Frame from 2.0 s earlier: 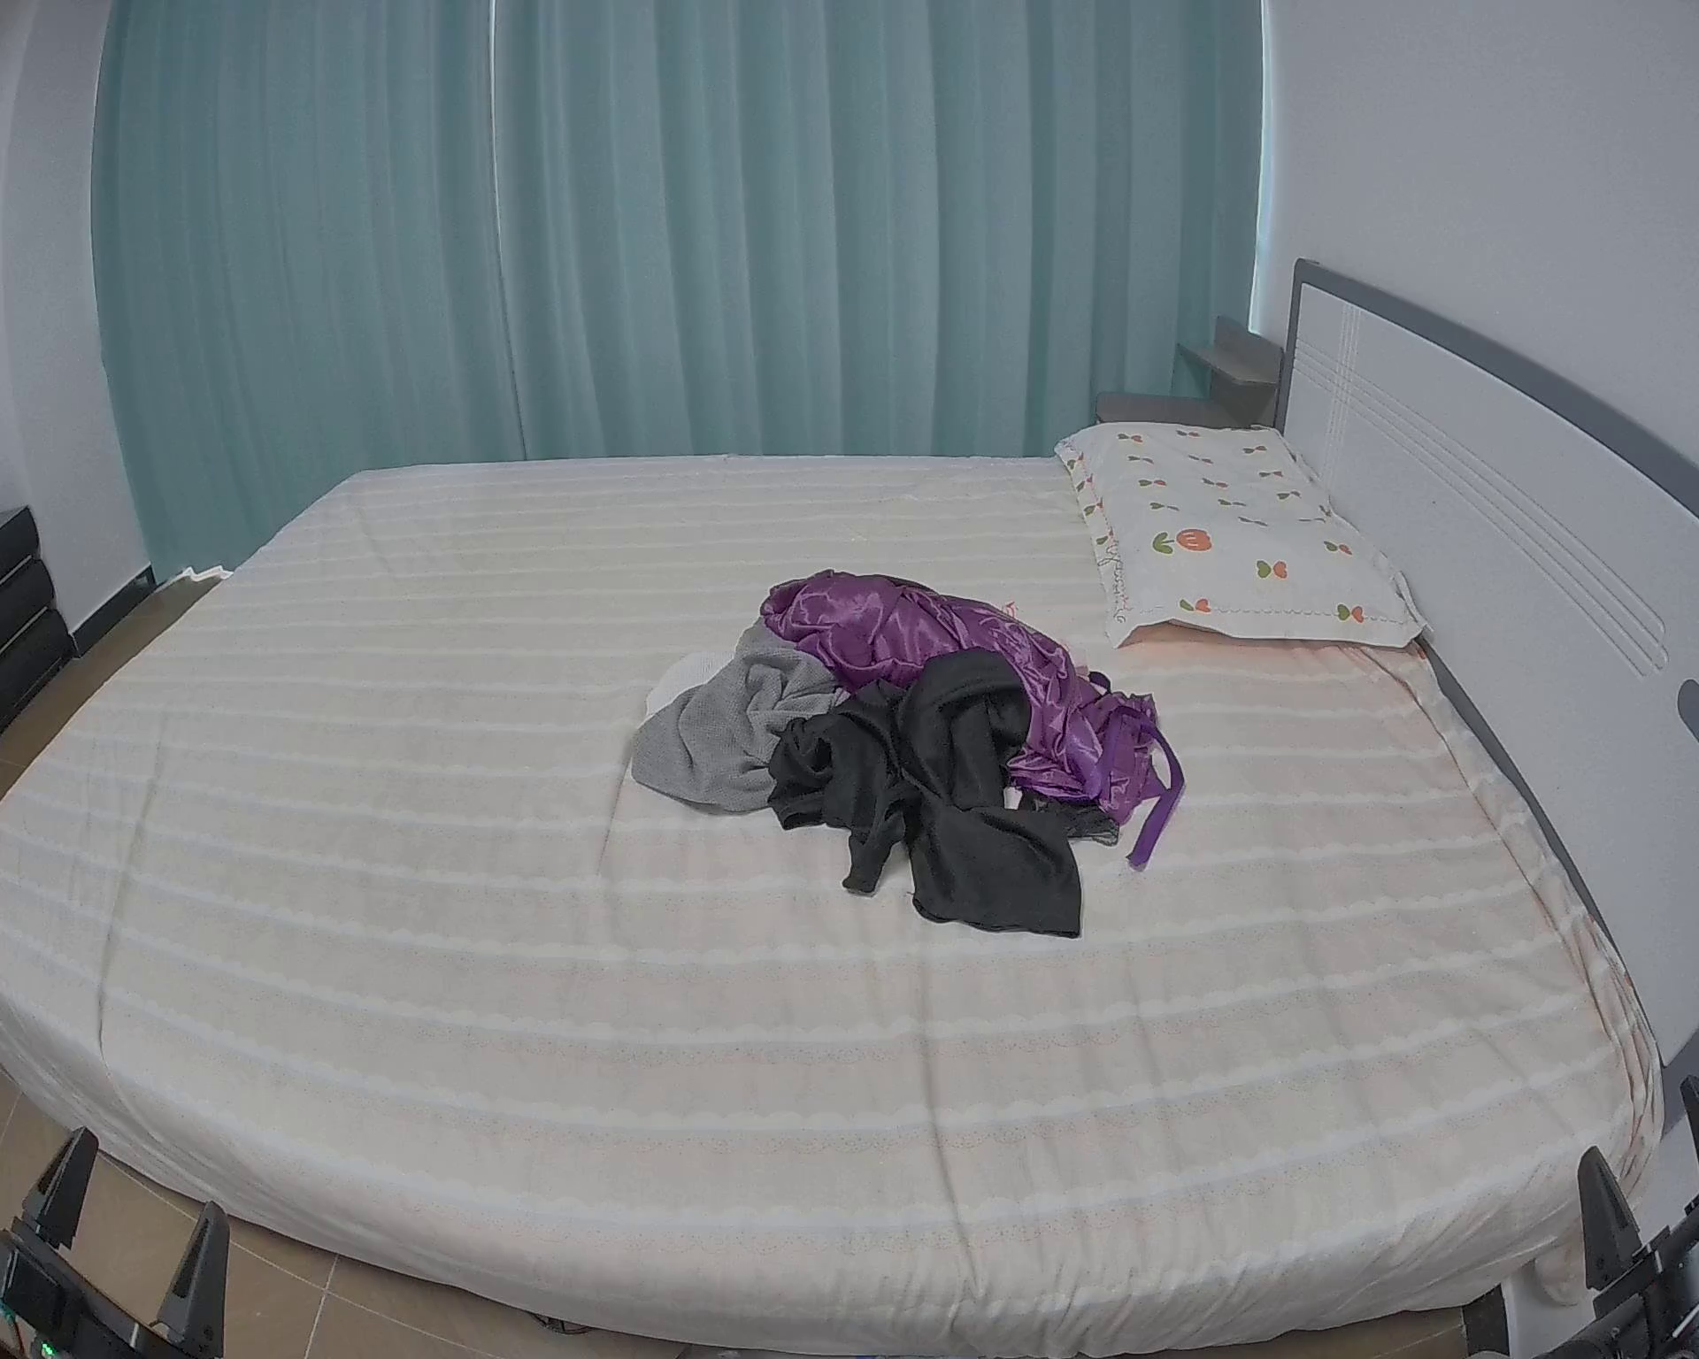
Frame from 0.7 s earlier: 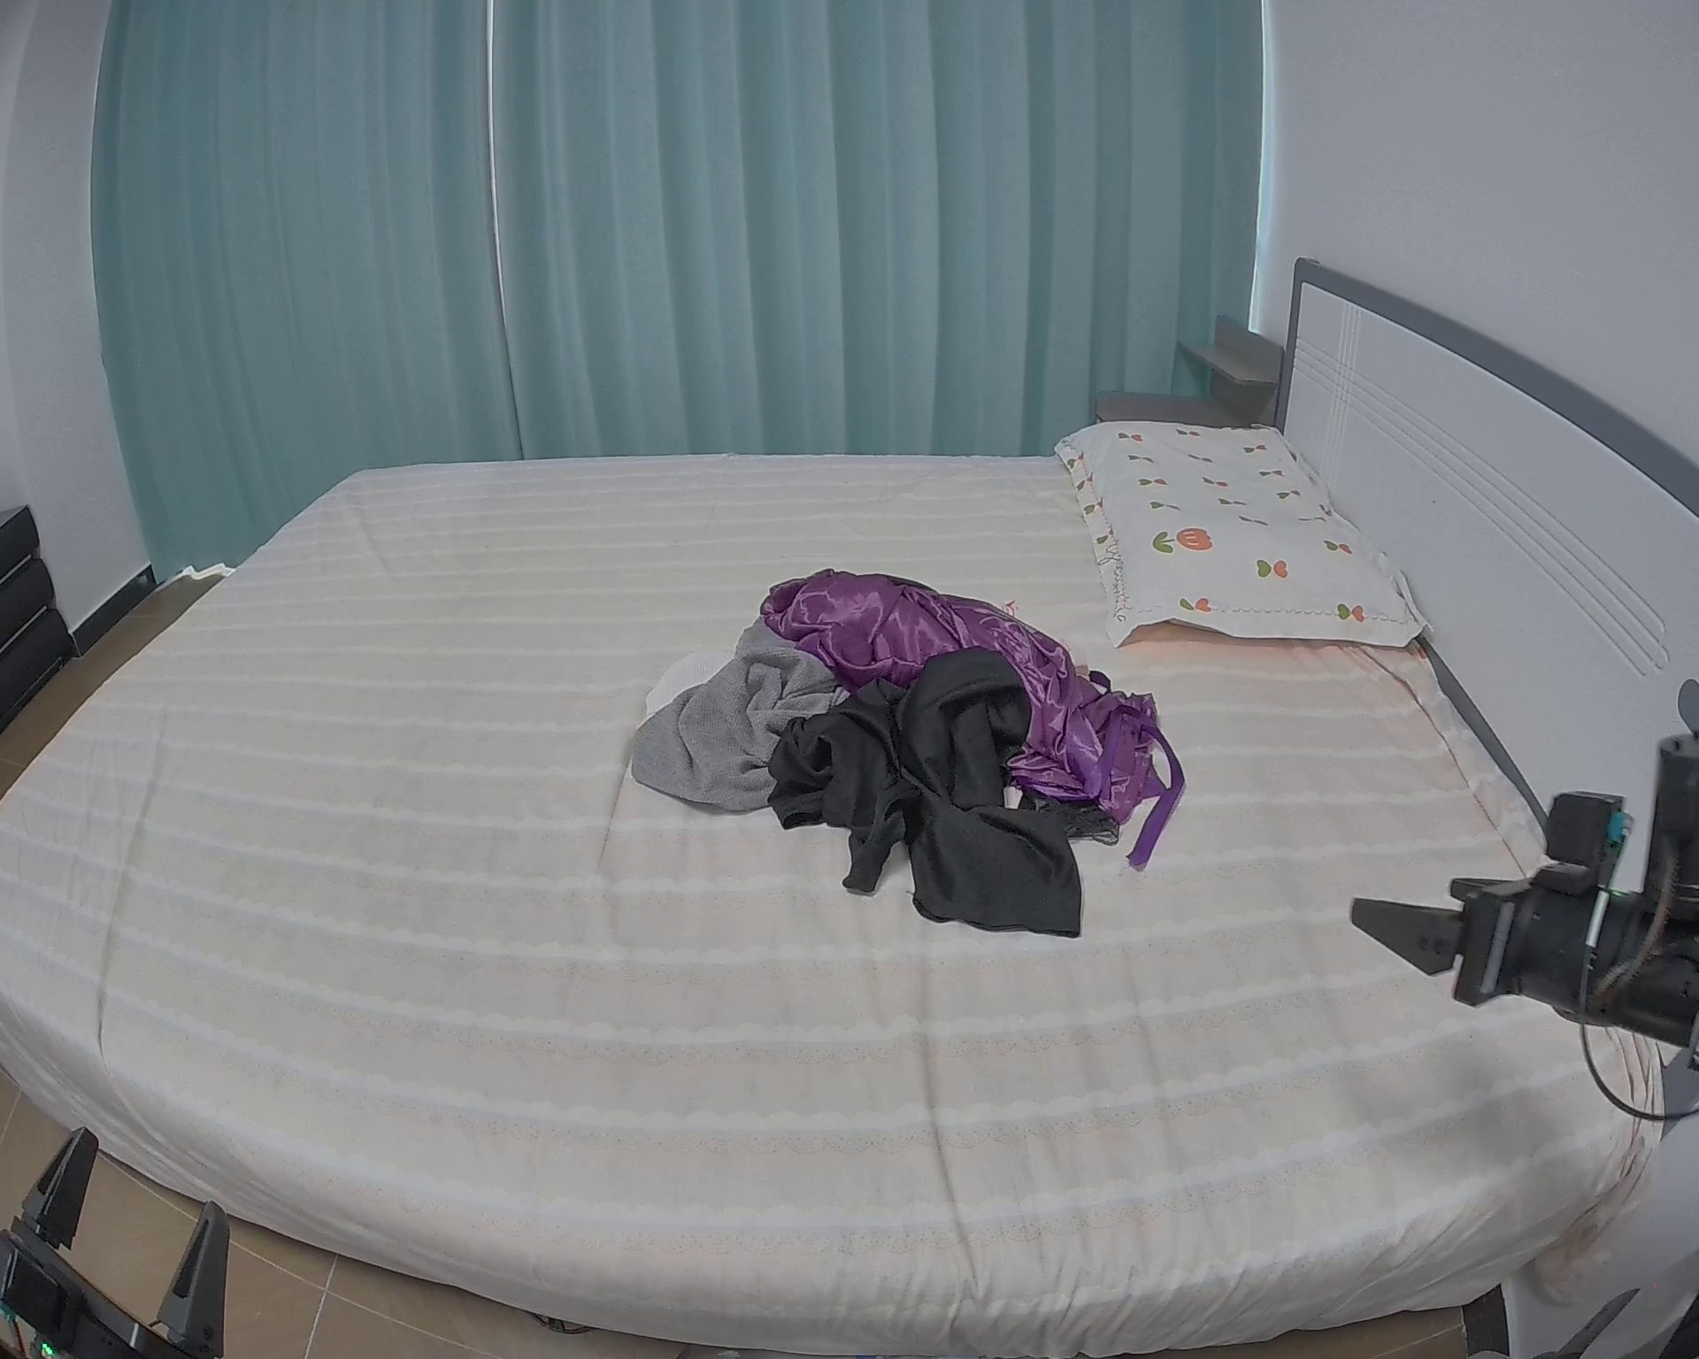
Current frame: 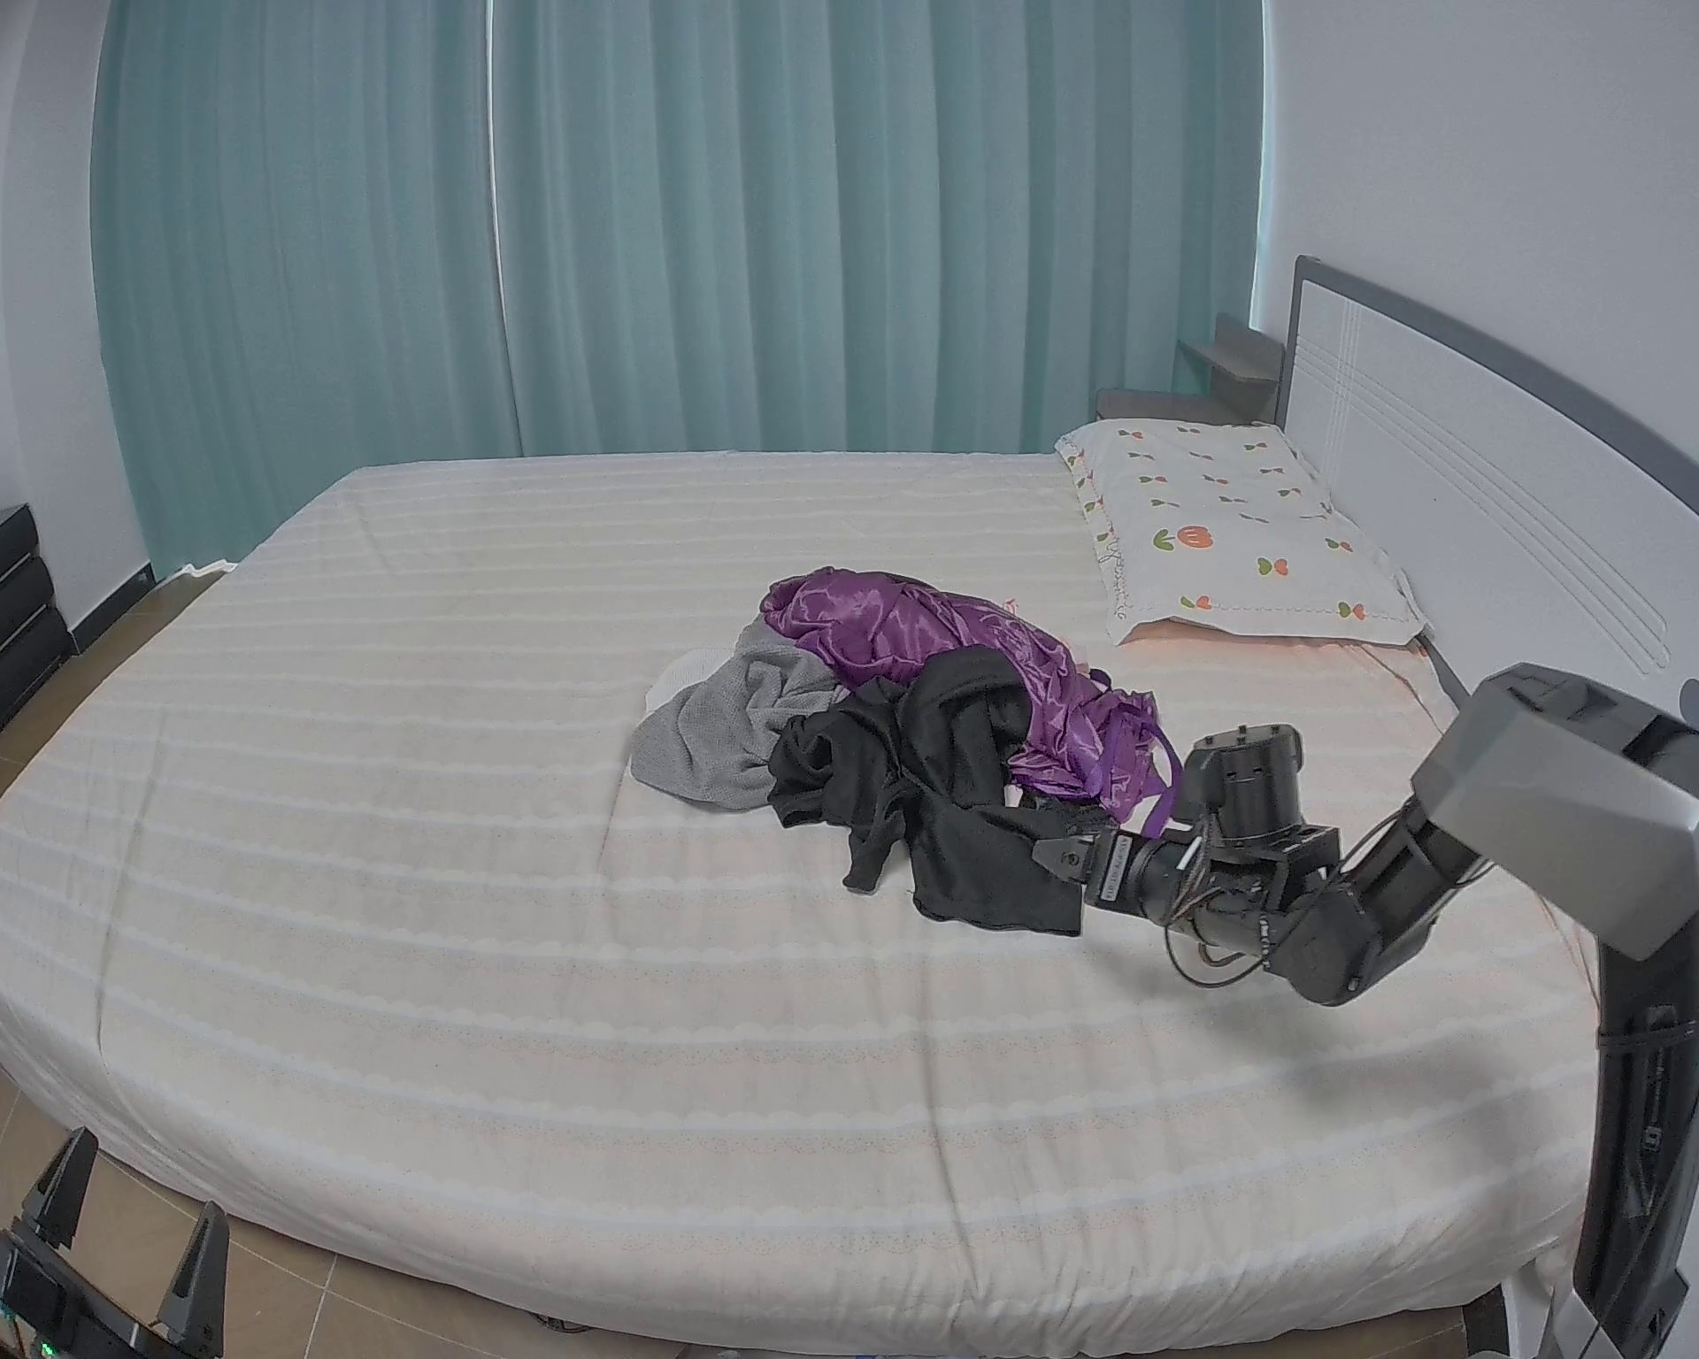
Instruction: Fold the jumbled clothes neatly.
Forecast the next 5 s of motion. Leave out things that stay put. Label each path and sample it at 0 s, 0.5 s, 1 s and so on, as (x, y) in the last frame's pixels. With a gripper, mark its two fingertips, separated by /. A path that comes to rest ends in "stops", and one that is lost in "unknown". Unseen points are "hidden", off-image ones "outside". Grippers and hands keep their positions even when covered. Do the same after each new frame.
black T-shirt: (937, 786) (937, 786) (937, 786) (937, 786) (964, 822) (990, 858) (1017, 894) (1019, 934) stops
robot's left gripper: (91, 1133)/(212, 1205) (91, 1133)/(212, 1205) (91, 1133)/(212, 1205) (91, 1133)/(212, 1205) (91, 1133)/(212, 1205) (91, 1133)/(212, 1205) (89, 1131)/(212, 1205) (72, 1053)/(186, 1146) (287, 996)/(405, 1084) (532, 982)/(659, 1036) (699, 965)/(822, 993)
robot's right gripper: (1046, 851)/(1148, 876) (1002, 891)/(1098, 919) (987, 886)/(1082, 914) (1022, 904)/(1036, 908) (1034, 916)/(1040, 919) (1058, 835)/(1064, 839) (1102, 626)/(1107, 631) (1149, 542)/(1152, 548) (1150, 492)/(1153, 499) stops

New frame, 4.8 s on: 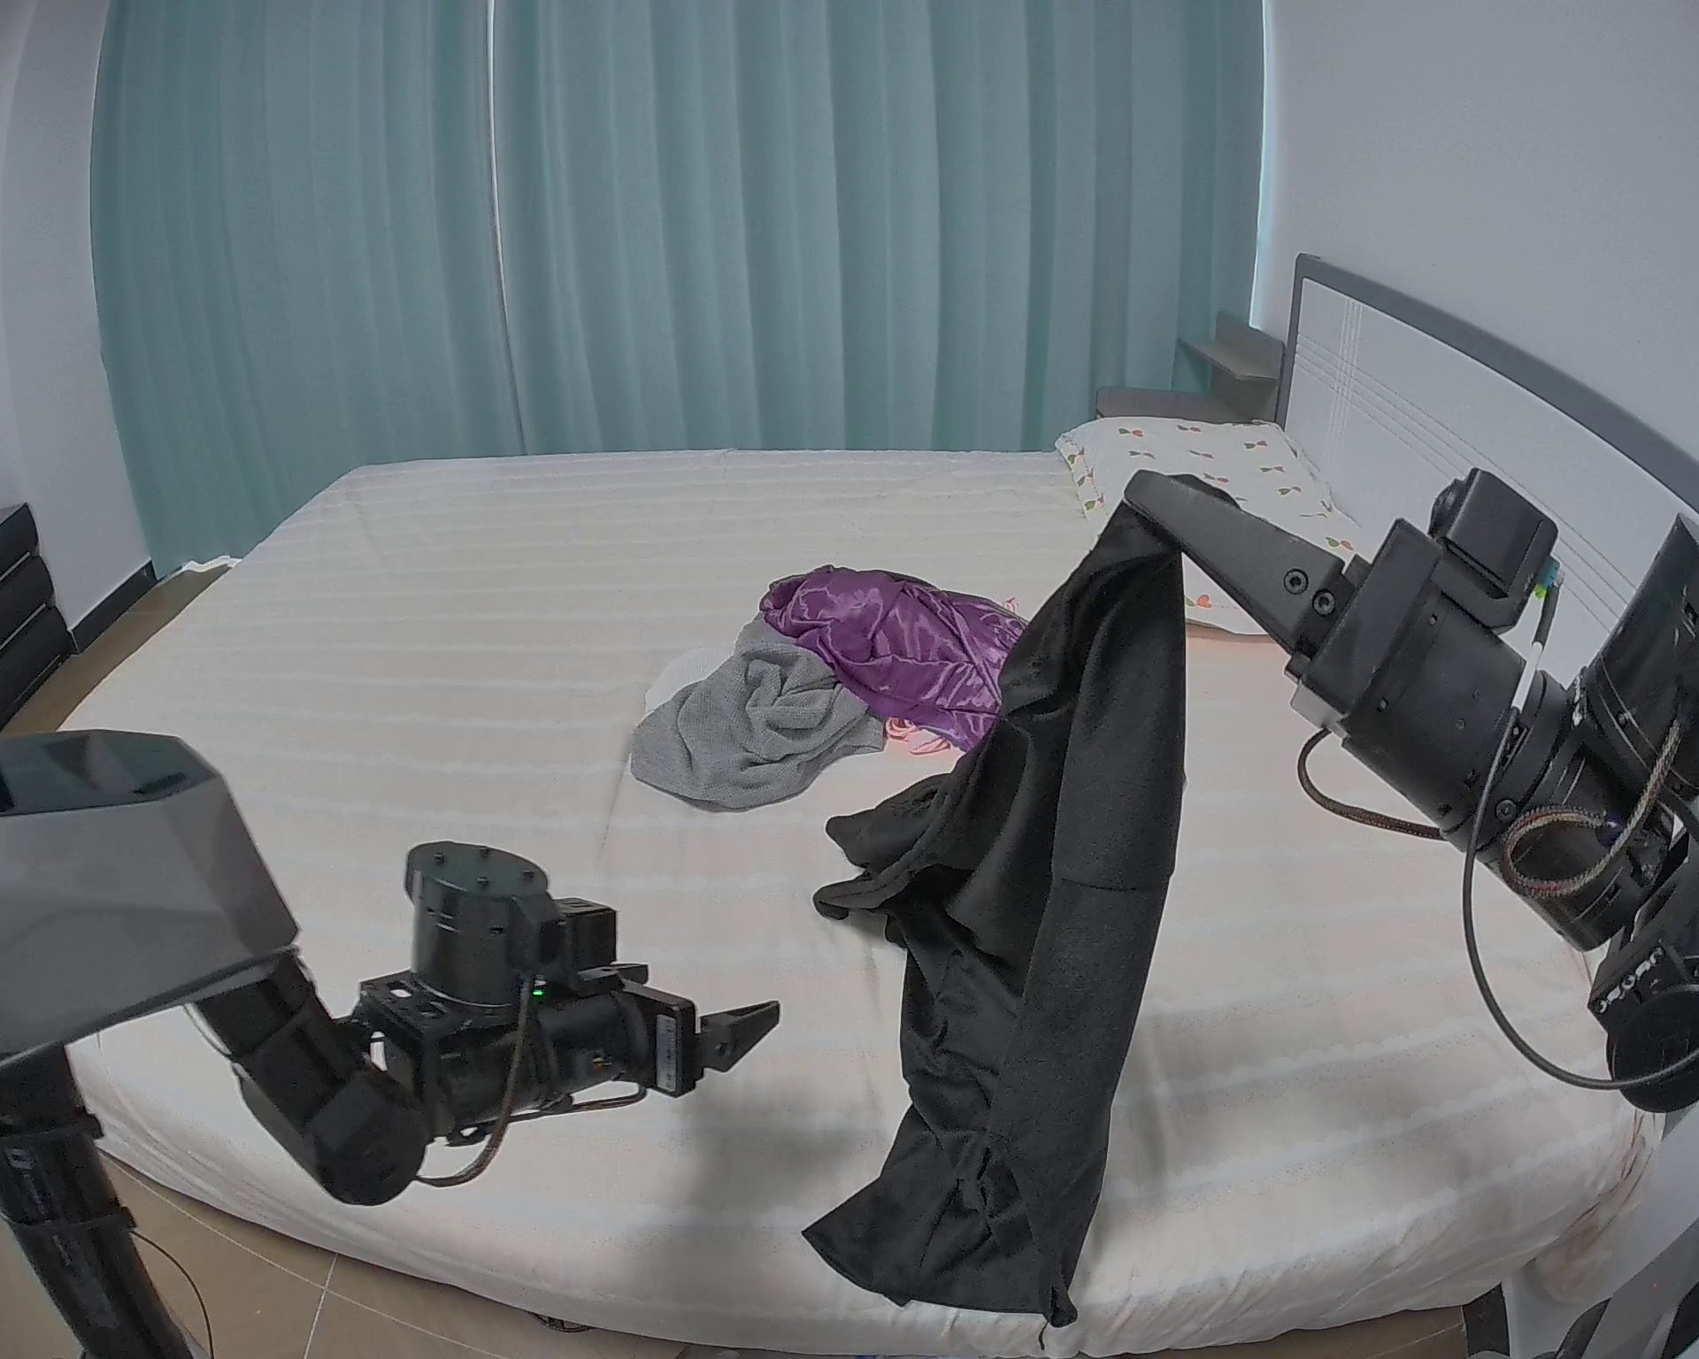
black T-shirt: (1022, 929) (1025, 926) (1027, 924) (1004, 849) (980, 774) (956, 746) (939, 896) (955, 992) (952, 1007) (949, 988) (945, 969)
robot's left gripper: (642, 972)/(768, 1007) (741, 927)/(861, 947) (794, 888)/(877, 897) (790, 870)/(796, 870) (660, 684)/(666, 681) (515, 501)/(522, 497) (577, 711)/(584, 707) (599, 875)/(606, 872) (591, 909)/(598, 906) (582, 900)/(589, 896) (580, 884)/(586, 880)
robot's right gripper: (1141, 489)/(1144, 496) (1144, 478)/(1147, 484) (1150, 470)/(1153, 477) (1184, 498)/(1187, 504) (1223, 427)/(1228, 433) (1258, 212)/(1263, 218) (1155, 553)/(1160, 559) (1162, 713)/(1167, 718) (1173, 758)/(1177, 763) stops

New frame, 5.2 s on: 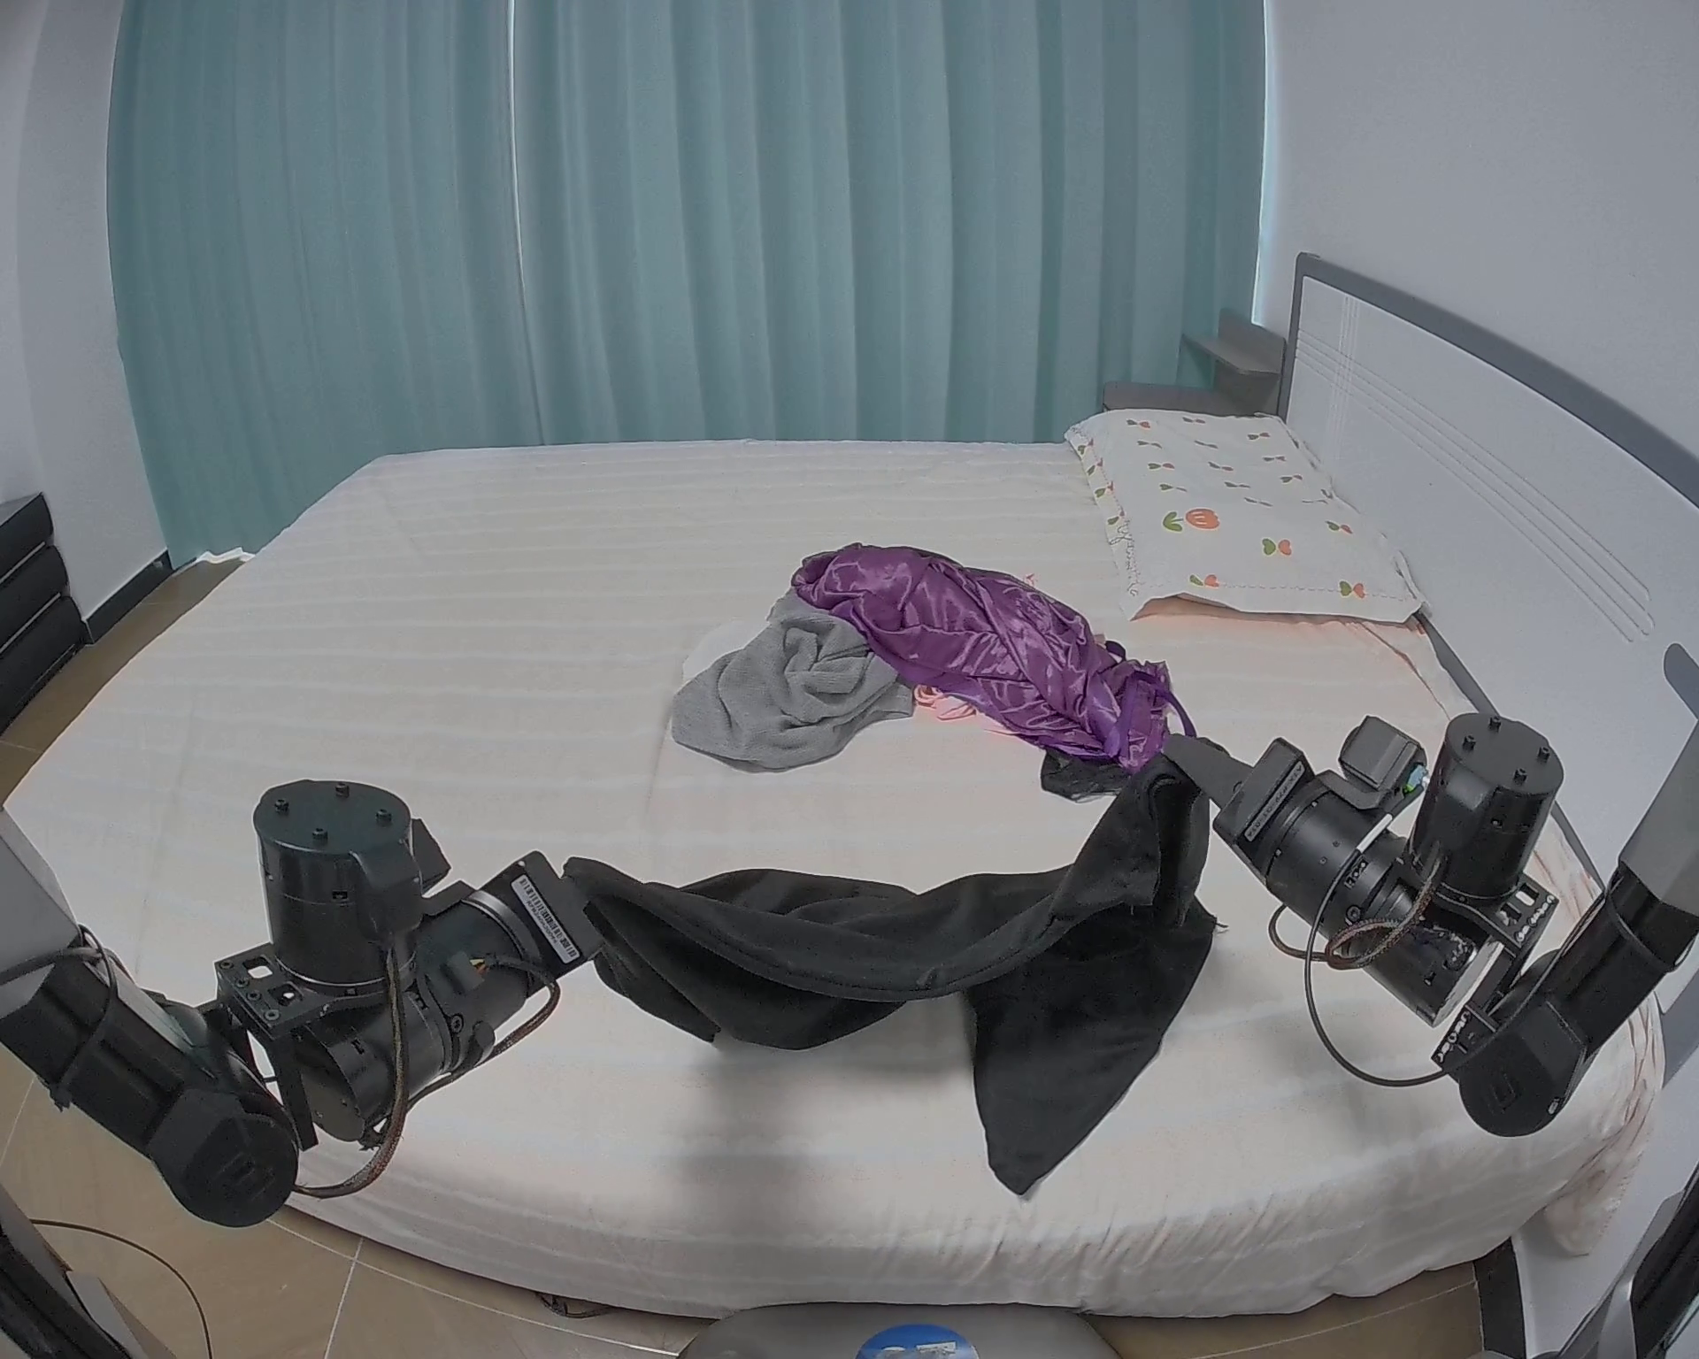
black T-shirt: (961, 961) (1017, 950) (1027, 950) (1043, 953) (1051, 958) (1055, 963) (1059, 970) (1060, 975) (1028, 944) (963, 845) (937, 810)
robot's left gripper: (579, 882)/(585, 877) (578, 880)/(584, 876) (577, 880)/(583, 876) (576, 879)/(582, 875) (576, 880)/(583, 876) (577, 880)/(583, 876) (575, 877)/(581, 873) (573, 873)/(579, 869) (510, 859)/(516, 854) (435, 632)/(441, 625) (522, 558)/(529, 551)
robot's right gripper: (1175, 748)/(1179, 753) (1179, 740)/(1183, 746) (1183, 739)/(1188, 744) (1189, 727)/(1194, 732) (1191, 728)/(1195, 733) (1191, 730)/(1195, 736) (1193, 733)/(1197, 738) (1229, 732)/(1233, 738) (1318, 698)/(1322, 703) (1438, 426)/(1441, 434) (1360, 338)/(1365, 346)

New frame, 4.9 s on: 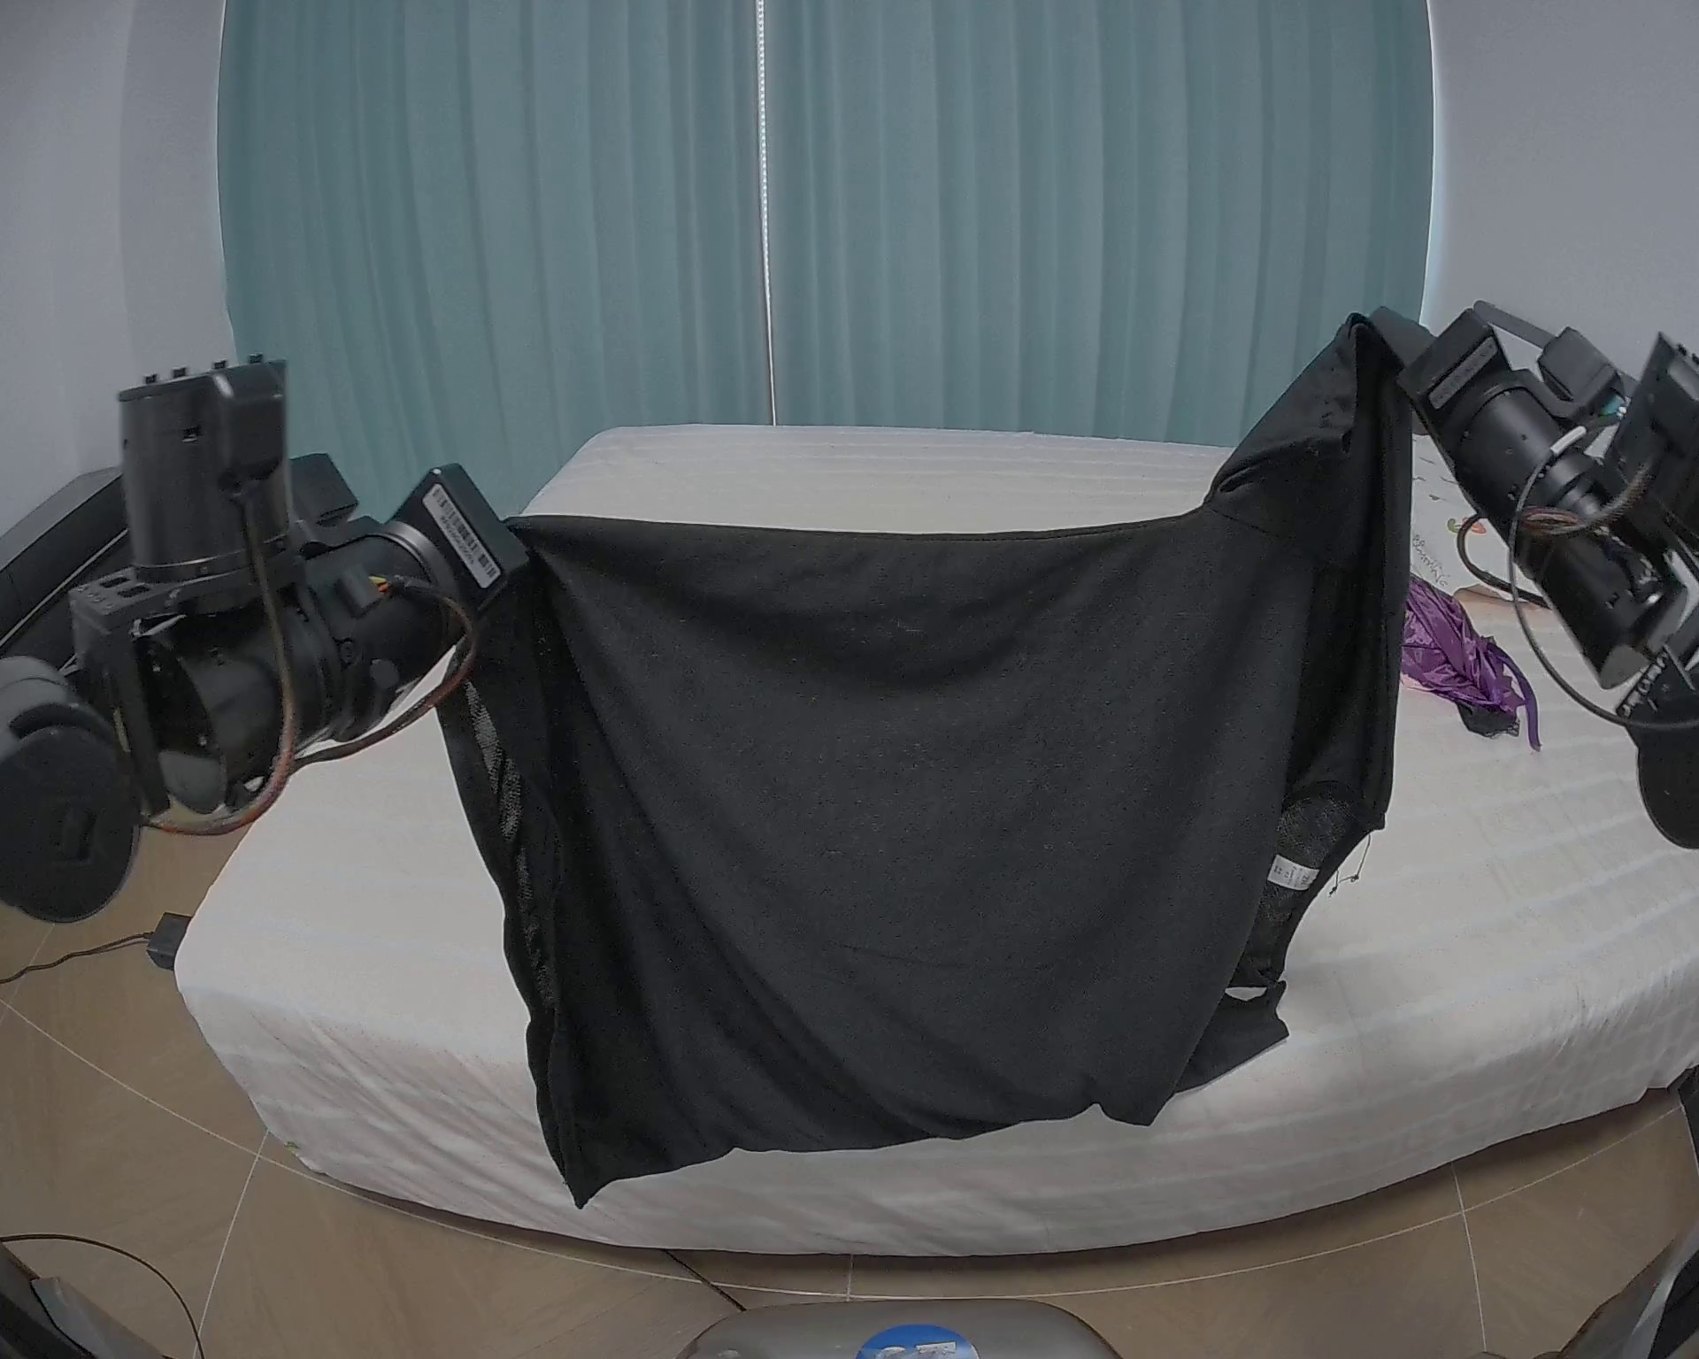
black T-shirt: (937, 802) (937, 868) (934, 946) (930, 1025) (929, 1055) (929, 1056) (929, 1056) (929, 1053) (922, 1007) (905, 998) (859, 1005)
robot's left gripper: (509, 549)/(515, 543) (576, 598)/(582, 593) (636, 668)/(641, 664) (637, 786)/(703, 734) (588, 820)/(669, 752) (575, 892)/(657, 818) (527, 981)/(611, 903) (510, 1047)/(586, 961) stops
robot's right gripper: (1377, 327)/(1382, 335) (1277, 410)/(1283, 417) (1226, 543)/(1232, 548) (1160, 656)/(1222, 700) (1184, 694)/(1252, 756) (1203, 731)/(1264, 797) (1222, 833)/(1283, 901) (1237, 905)/(1298, 971) (1233, 908)/(1295, 973) stops

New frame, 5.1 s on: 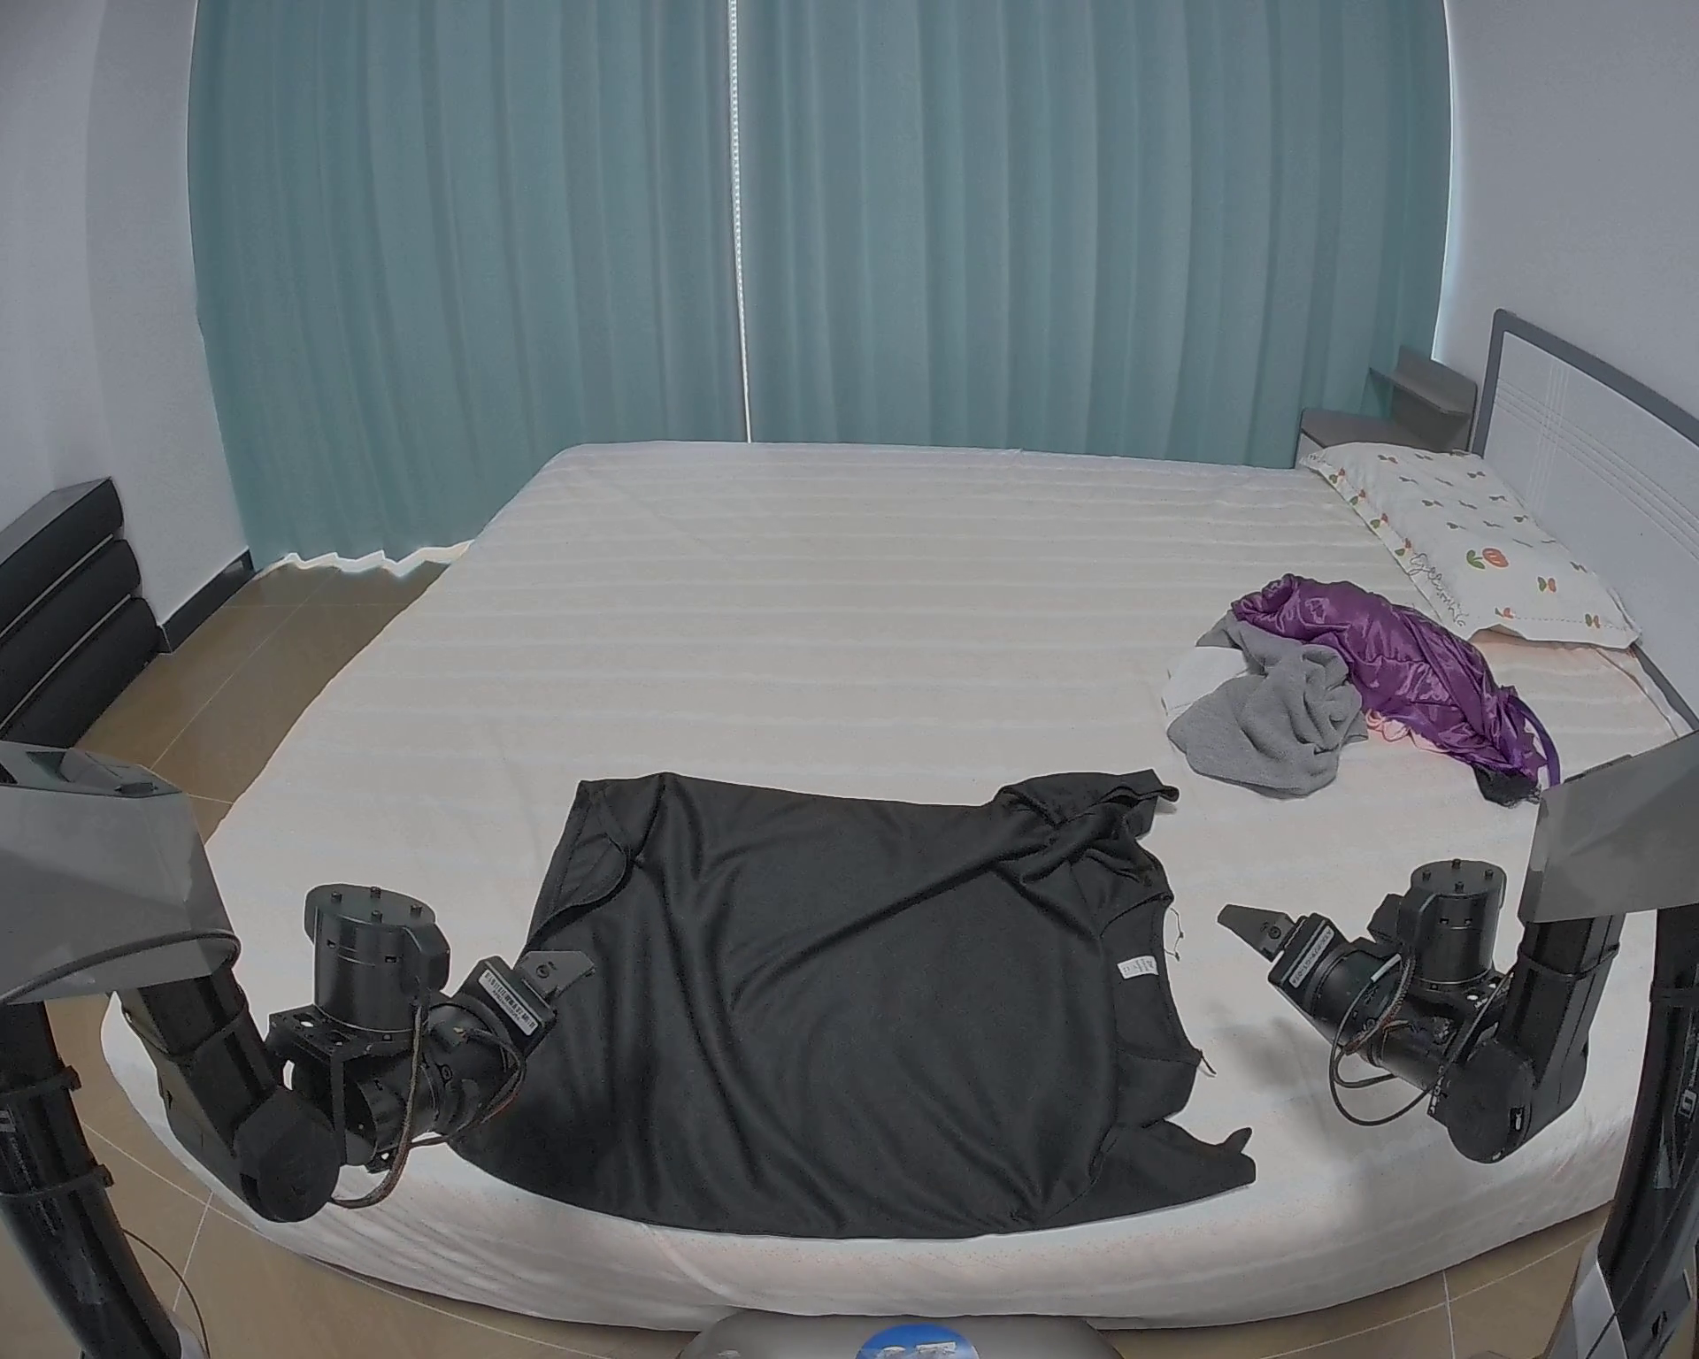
black T-shirt: (852, 1006) (850, 987) (848, 967) (846, 956) (845, 956) (843, 956) (840, 956) (839, 956) (839, 956) (839, 948) (839, 940)
robot's left gripper: (509, 1052)/(583, 962) (497, 1074)/(572, 987) (454, 1124)/(546, 1060) (451, 1114)/(541, 1056) (469, 1077)/(504, 1053) (452, 1085)/(458, 1081) (438, 1077)/(444, 1073) stops
robot's right gripper: (1227, 917)/(1289, 981) (1226, 919)/(1289, 984) (1225, 922)/(1288, 986) (1222, 930)/(1285, 993) (1220, 931)/(1284, 994) (1215, 946)/(1281, 1007) (1173, 1009)/(1249, 1048) (1122, 980)/(1200, 1021) (1155, 935)/(1161, 939) (1169, 827)/(1174, 831) (1137, 825)/(1207, 869)

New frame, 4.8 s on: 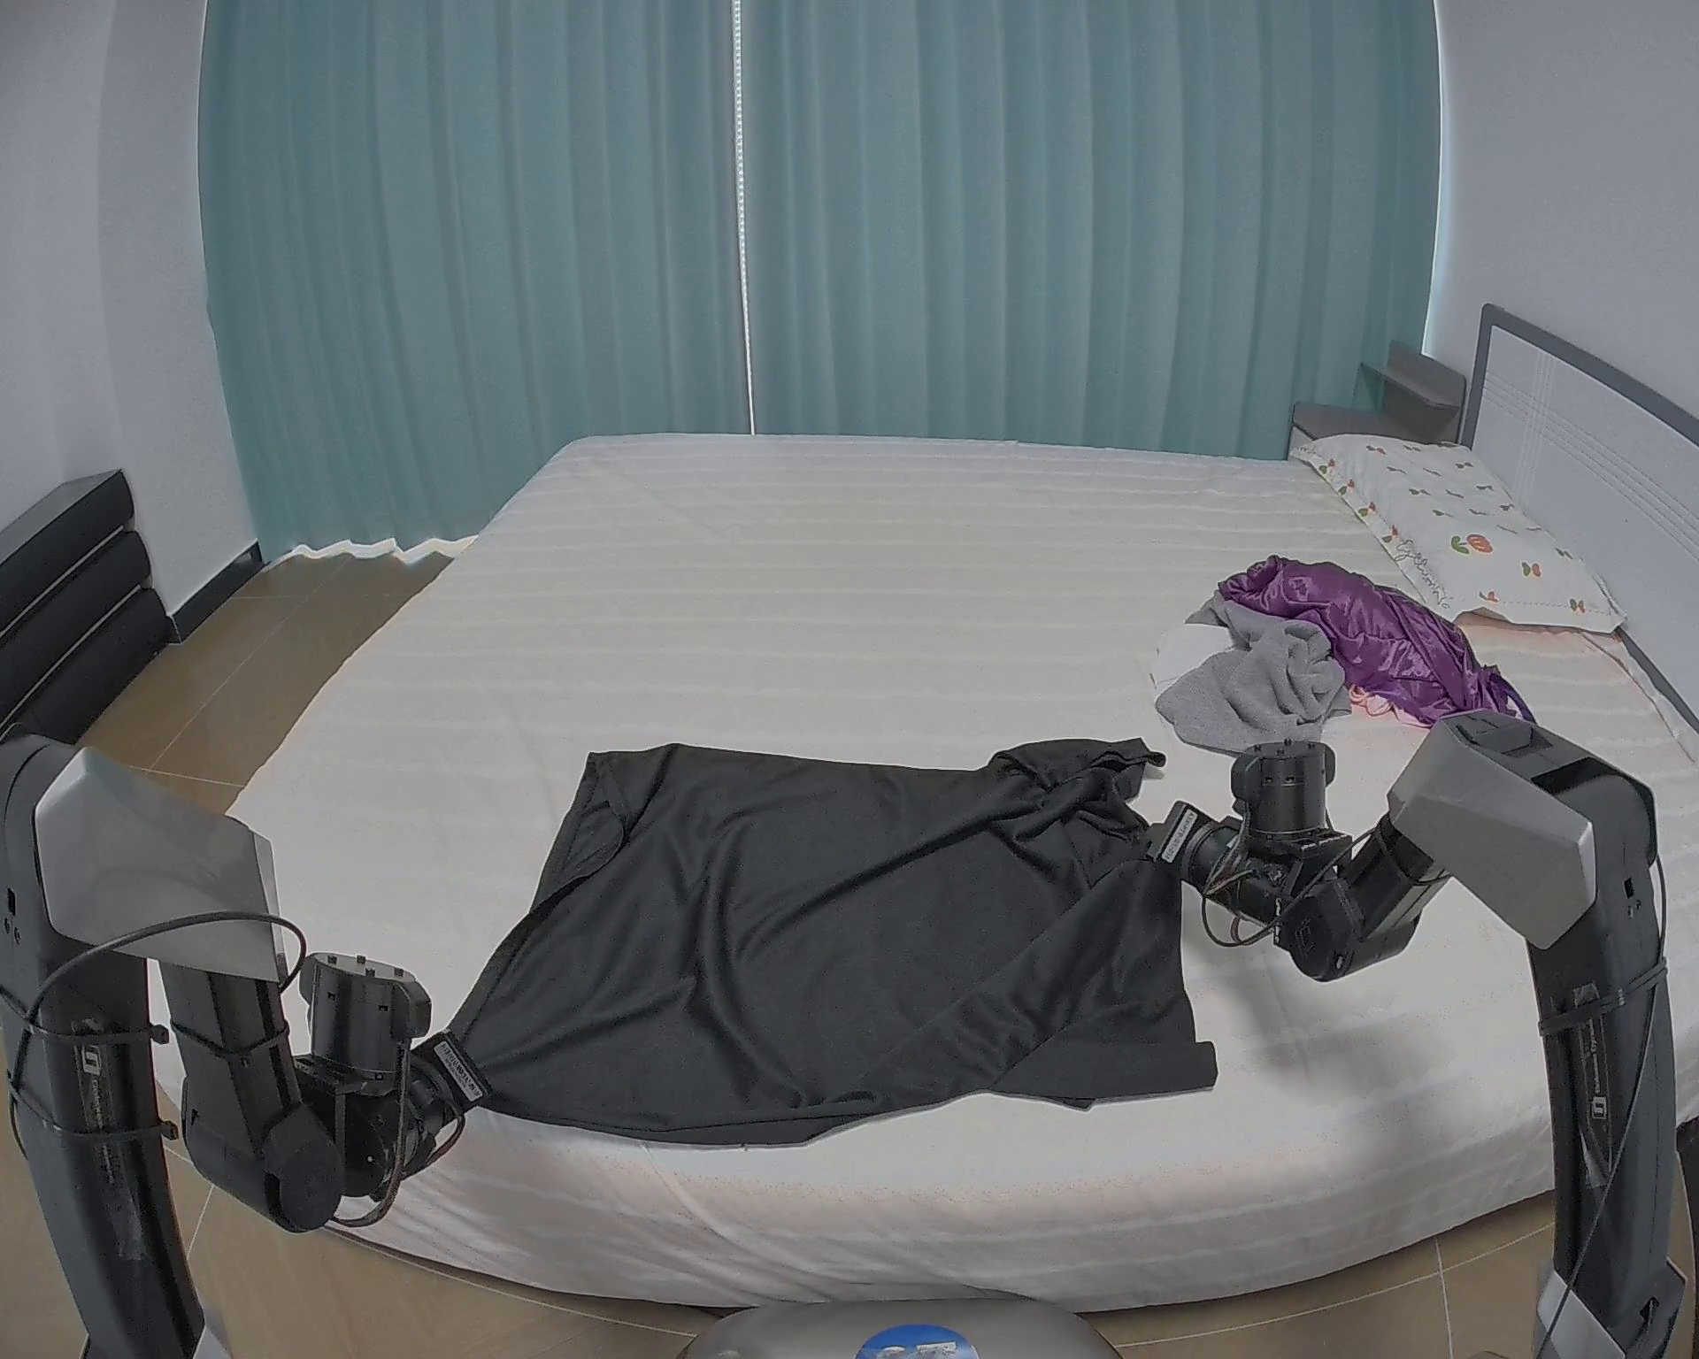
black T-shirt: (839, 940) (839, 940) (839, 940) (842, 942) (854, 953) (859, 967) (857, 979) (860, 979) stops
robot's left gripper: (438, 1073)/(444, 1069) (440, 1073)/(446, 1069) (439, 1075)/(445, 1071) (437, 1078)/(443, 1074) (425, 1078)/(431, 1075) (422, 1096)/(429, 1093) (425, 1102)/(432, 1099) (427, 1110)/(434, 1107) (432, 1139)/(439, 1137) (455, 1141)/(465, 1138) (408, 1118)/(506, 1073)
robot's right gripper: (1157, 833)/(1178, 846) (1149, 873)/(1224, 919) (1143, 1021)/(1220, 1046) (1184, 1056)/(1188, 1057) (1235, 1091)/(1239, 1093) (1234, 1161)/(1254, 1165) (1178, 1094)/(1260, 1115) (1221, 1099)/(1231, 1102) (1275, 1087)/(1280, 1089) (1257, 1077)/(1279, 1084) (1226, 1006)/(1293, 1057)

